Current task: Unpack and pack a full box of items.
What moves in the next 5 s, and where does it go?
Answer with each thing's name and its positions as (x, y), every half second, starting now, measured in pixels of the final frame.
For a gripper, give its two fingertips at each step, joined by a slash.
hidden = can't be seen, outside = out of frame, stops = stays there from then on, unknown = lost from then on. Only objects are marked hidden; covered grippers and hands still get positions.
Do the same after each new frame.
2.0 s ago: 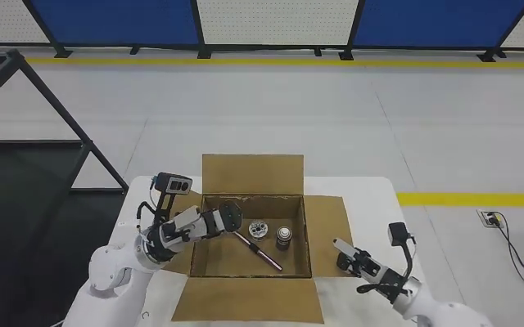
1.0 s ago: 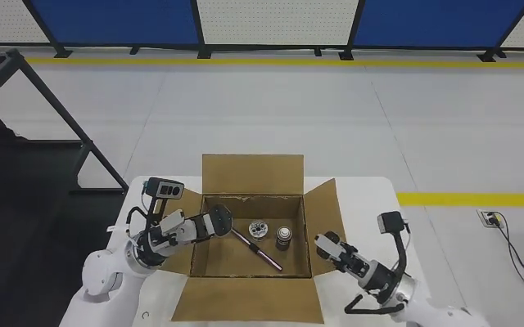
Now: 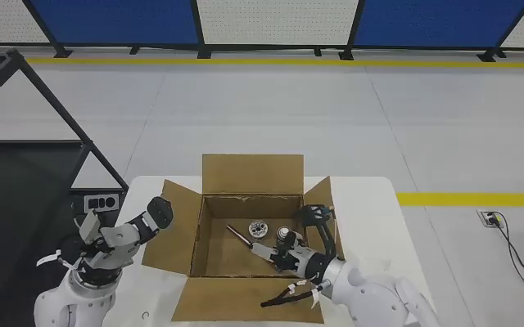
blue spray can: (283, 238) (283, 238) hidden hidden hidden hidden hidden (278, 231) (281, 227) (294, 222) (418, 232)
robot's left gripper: (172, 204)/(89, 214) (149, 199)/(61, 207) (148, 207)/(55, 217) (149, 206)/(57, 216) (149, 206)/(57, 216) (149, 206)/(57, 216) (149, 206)/(57, 216) (149, 206)/(57, 216) (149, 206)/(57, 216) (170, 219)/(91, 219) (178, 215)/(106, 210)
robot's right gripper: (250, 247)/(287, 239) (241, 250)/(289, 234) (249, 244)/(296, 231) (254, 242)/(301, 230) (258, 245)/(303, 231) (259, 244)/(301, 231) (272, 237)/(287, 232) (268, 232)/(284, 227) (267, 232)/(283, 226) (282, 225)/(301, 217) (409, 222)/(427, 223)

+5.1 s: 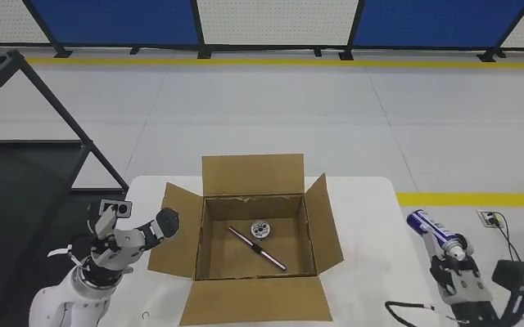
blue spray can: (435, 233) (475, 267) (430, 275) (420, 279) (415, 279) (414, 277) (413, 277) (413, 277) (413, 277) hidden (413, 277)
robot's left gripper: (180, 216)/(108, 210) (185, 215)/(116, 208) (185, 215)/(116, 208) (185, 215)/(116, 208) (185, 215)/(116, 208) (185, 215)/(116, 208) (185, 215)/(116, 208) (177, 213)/(106, 207) (154, 211)/(73, 211) (165, 206)/(96, 195) (142, 211)/(67, 205)
robot's right gripper: (426, 231)/(444, 233) (467, 263)/(485, 269) (422, 272)/(442, 276) (412, 277)/(431, 279) (405, 276)/(423, 277) (405, 274)/(423, 277) (398, 269)/(442, 276) (389, 245)/(452, 248) (384, 247)/(447, 244) (354, 243)/(417, 223) (268, 238)/(319, 193)

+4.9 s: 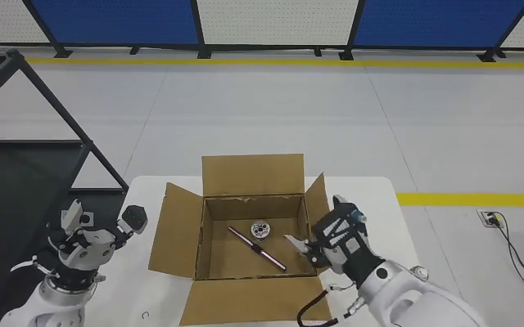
robot's left gripper: (146, 210)/(74, 203) (150, 215)/(75, 208) (150, 215)/(75, 208) (137, 213)/(53, 207) stops
robot's right gripper: (283, 240)/(337, 198) (238, 229)/(281, 192) (237, 230)/(280, 193) (235, 240)/(274, 213) (241, 241)/(280, 221) (245, 236)/(279, 222) (250, 233)/(267, 226) (249, 229)/(266, 223) (247, 227)/(265, 218) (236, 227)/(256, 212) (230, 231)/(251, 214)

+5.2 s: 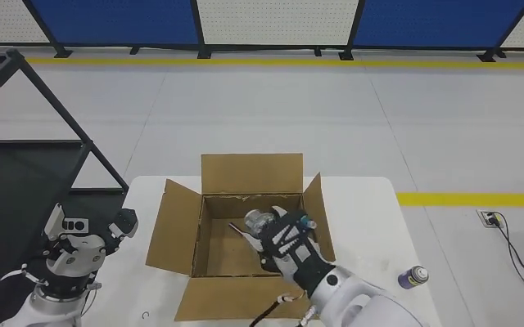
round silver metal part: (260, 222) (368, 217) (382, 249) (397, 282) (386, 286) (375, 283) (373, 282) (374, 283) hidden hidden hidden
robot's left gripper: (137, 213)/(54, 207) (137, 213)/(54, 207) (137, 213)/(54, 207) (137, 213)/(54, 207) (137, 213)/(54, 207) (137, 213)/(54, 207) (137, 213)/(54, 207) (137, 213)/(54, 207) (137, 213)/(54, 207) (137, 213)/(54, 207) (124, 209)/(39, 203)
robot's right gripper: (244, 232)/(268, 212) (356, 218)/(379, 210) (411, 286)/(434, 279) (393, 294)/(416, 286) (367, 281)/(390, 276) (363, 281)/(384, 276) (361, 280)/(383, 275) (353, 283)/(392, 274) (343, 269)/(399, 248) (338, 266)/(395, 244) (319, 232)/(381, 203)

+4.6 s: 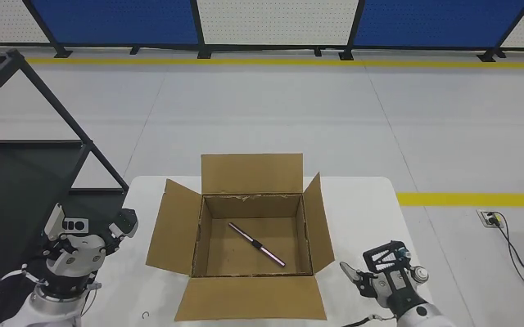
robot's left gripper: (137, 213)/(54, 207) (119, 210)/(33, 204) (113, 218)/(26, 215) stops
robot's right gripper: (338, 266)/(395, 244) (301, 229)/(362, 193) (231, 239)/(277, 192) (234, 224)/(279, 187) (225, 245)/(257, 202) (233, 245)/(255, 217) (242, 254)/(257, 234) (248, 252)/(263, 235) (250, 251)/(263, 237) (254, 251)/(260, 245) (254, 241)/(256, 239)

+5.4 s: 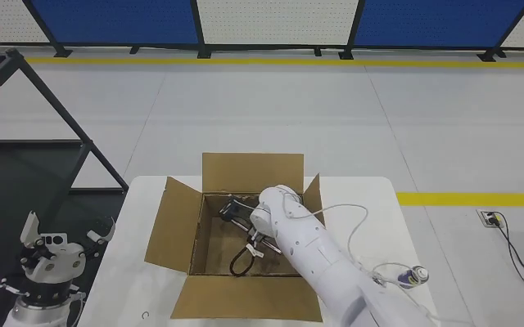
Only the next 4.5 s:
metal rod with black band: (255, 236) (258, 230) (259, 234) (255, 233) (248, 219) (296, 207) (352, 233) (390, 281) (375, 292) (361, 304)
robot's right gripper: (252, 237)/(254, 234) (253, 230)/(255, 227) (259, 241)/(262, 238) (256, 238)/(259, 234) (242, 226)/(245, 222) (288, 208)/(292, 204) (373, 246)/(377, 243) (386, 285)/(389, 282) (375, 288)/(378, 286) (361, 308)/(364, 307)

